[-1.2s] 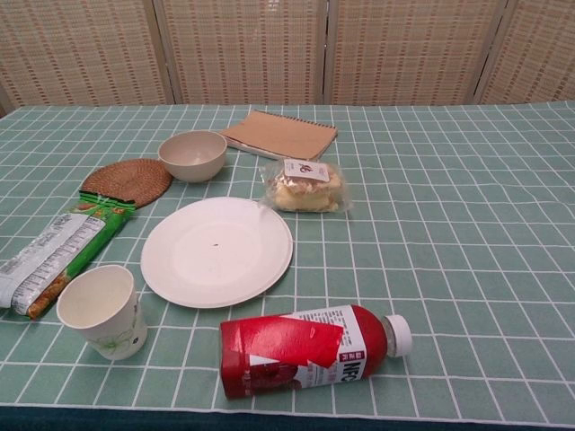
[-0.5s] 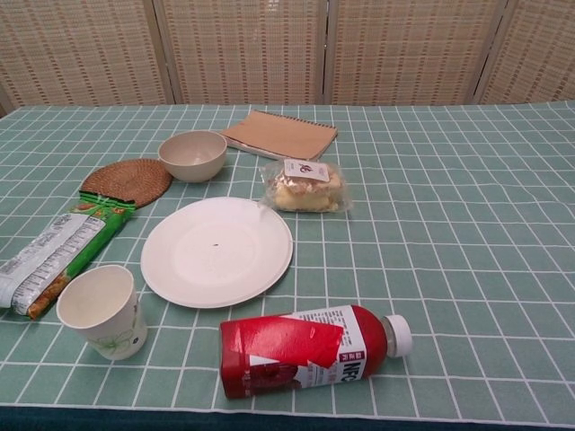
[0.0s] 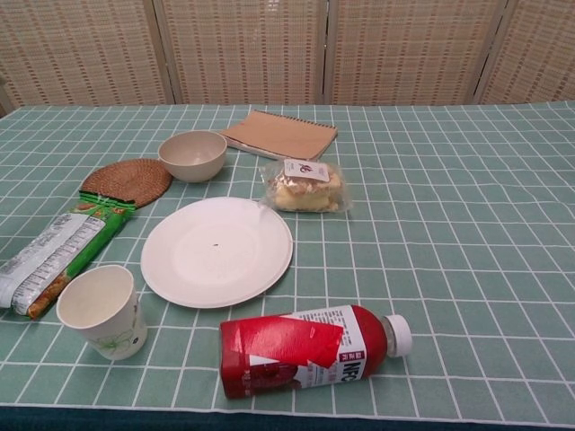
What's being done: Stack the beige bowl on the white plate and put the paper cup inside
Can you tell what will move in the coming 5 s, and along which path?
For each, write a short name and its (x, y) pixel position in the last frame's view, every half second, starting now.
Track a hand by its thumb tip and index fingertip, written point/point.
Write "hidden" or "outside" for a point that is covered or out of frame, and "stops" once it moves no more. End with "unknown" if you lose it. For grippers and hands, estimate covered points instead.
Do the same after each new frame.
beige bowl: (192, 156) (192, 156) (192, 156) (192, 156) (193, 156) (197, 156) (193, 145) (206, 175) (210, 202) (210, 226) (210, 226)
five-fingered robot hand: outside (77, 155)/(115, 105) (139, 171)/(167, 140) (165, 175)/(182, 156) (173, 174)/(180, 162) (176, 172)/(180, 162) (169, 162)/(172, 154) (173, 192)/(176, 187) (168, 214)/(191, 199) (161, 231)/(208, 202) (97, 218)/(170, 150)

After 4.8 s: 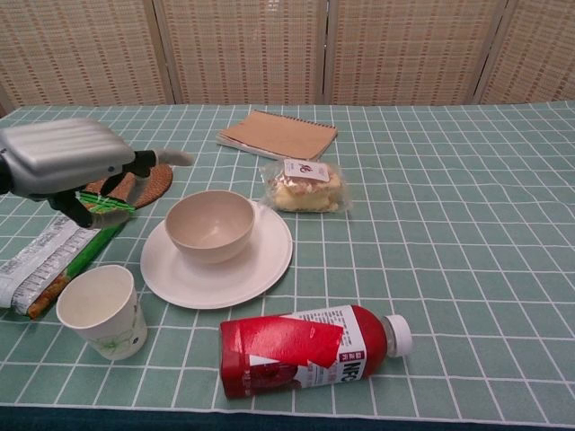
white paper cup with green print: (104, 312) (104, 312) (104, 312) (104, 312) (104, 305) (102, 271) (125, 203) (173, 181) (203, 201) (213, 216) (209, 216)
five-fingered robot hand: (129, 215)/(192, 161) (49, 223)/(137, 135) (0, 305)/(132, 223) (35, 343)/(156, 259) (71, 341)/(163, 278) (82, 297)/(136, 258) (114, 221)/(150, 193) (164, 195)/(198, 171) (191, 216)/(228, 187) (176, 223)/(231, 169) (98, 188)/(147, 114)

